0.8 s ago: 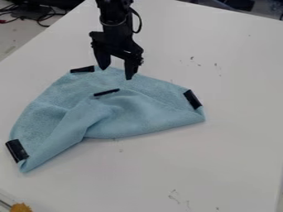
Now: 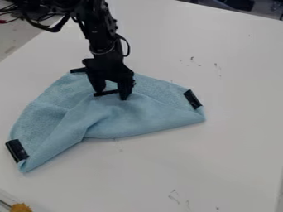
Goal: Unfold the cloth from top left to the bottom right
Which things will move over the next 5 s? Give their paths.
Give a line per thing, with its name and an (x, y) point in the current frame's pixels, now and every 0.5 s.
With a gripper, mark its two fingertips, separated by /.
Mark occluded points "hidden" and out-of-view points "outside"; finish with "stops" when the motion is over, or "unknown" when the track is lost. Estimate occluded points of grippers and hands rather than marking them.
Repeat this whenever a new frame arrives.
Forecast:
light blue cloth: (98, 112) (97, 112) (97, 112) (90, 119) (85, 125) (83, 127) (83, 127) (84, 126) (86, 125) (87, 126) (84, 135)
black robot gripper: (100, 92)/(124, 99) (99, 93)/(118, 99) (100, 93)/(119, 100) (92, 97)/(114, 106) (85, 98)/(110, 108) (84, 98)/(109, 109) (81, 102)/(106, 114) (83, 104)/(103, 113) (92, 99)/(103, 103) (98, 102)/(103, 103) (98, 139)/(103, 140)

